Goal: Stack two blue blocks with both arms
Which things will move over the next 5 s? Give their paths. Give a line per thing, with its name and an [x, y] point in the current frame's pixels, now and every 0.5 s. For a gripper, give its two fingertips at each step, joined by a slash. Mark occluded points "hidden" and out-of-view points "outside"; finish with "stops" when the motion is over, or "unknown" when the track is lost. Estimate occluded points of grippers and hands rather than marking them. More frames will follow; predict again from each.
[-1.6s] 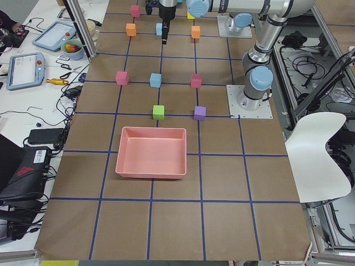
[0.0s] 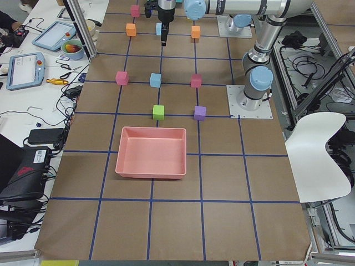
light blue block: [156, 80] [156, 80] [156, 80] [156, 80] [156, 80] [156, 80] [156, 80] [154, 79] [152, 78] [150, 74] [146, 68]
light blue block: [160, 29] [160, 29] hidden hidden hidden [143, 27] [134, 40] [132, 46] [132, 50] stops
robot's left gripper: [163, 47]/[165, 36] [157, 56]/[159, 45] [153, 67]/[155, 56] [153, 75]/[156, 65] [154, 78]/[156, 68] [154, 82]/[156, 73] [155, 84]/[157, 75] [155, 84]/[157, 76] [153, 82]/[155, 77] [149, 77]/[150, 72] [146, 70]/[147, 65]
robot's right gripper: outside [159, 11]/[161, 3] [159, 24]/[159, 17] [162, 32]/[162, 25] [157, 31]/[158, 27] [145, 29]/[146, 25] [134, 43]/[136, 39] [133, 53]/[135, 49] [134, 55]/[136, 51] [133, 53]/[135, 45] [137, 34]/[140, 27]

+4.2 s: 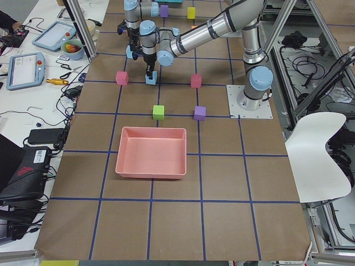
light blue block: [151, 78] [148, 71] [145, 65] [141, 58] [134, 48] [130, 43] stops
robot's left gripper: [151, 80]/[152, 75] [147, 73]/[148, 68] [145, 69]/[147, 64] [141, 59]/[143, 54] [133, 49]/[134, 44] [129, 44]/[130, 39] [130, 45]/[131, 40] [131, 47]/[132, 42] [130, 46]/[132, 38] [130, 37]/[132, 28] [138, 29]/[142, 18]
robot's right gripper: [134, 55]/[136, 49] [134, 46]/[137, 39] [141, 22]/[144, 15] [159, 7]/outside outside outside stops

